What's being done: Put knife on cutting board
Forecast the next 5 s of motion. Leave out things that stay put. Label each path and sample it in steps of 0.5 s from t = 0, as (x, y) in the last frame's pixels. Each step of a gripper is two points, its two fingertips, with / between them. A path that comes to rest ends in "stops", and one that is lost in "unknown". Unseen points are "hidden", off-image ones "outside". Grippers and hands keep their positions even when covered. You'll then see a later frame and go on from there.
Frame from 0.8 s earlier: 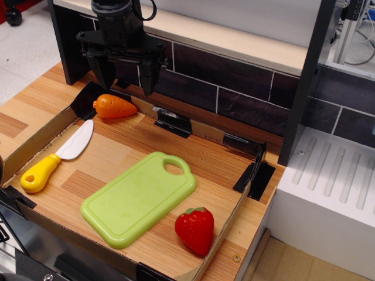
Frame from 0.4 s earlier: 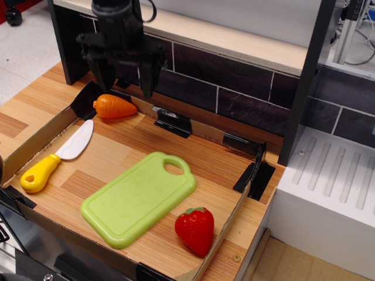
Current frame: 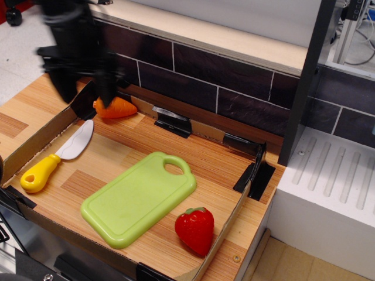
toy knife with yellow handle and white blade: (58, 156) (58, 156) (58, 156) (58, 156) (59, 157) (64, 160) (69, 164) (85, 172) (118, 182) (136, 185) (139, 184)
black robot gripper: (69, 102)/(107, 107) (46, 125)/(82, 132) (23, 148)/(57, 156) (21, 162)/(55, 172) (30, 172)/(63, 183) (37, 177)/(62, 187) (42, 178)/(59, 186) (53, 185)/(72, 195) (87, 196)/(104, 207) (101, 196)/(125, 210) (94, 181)/(129, 195)

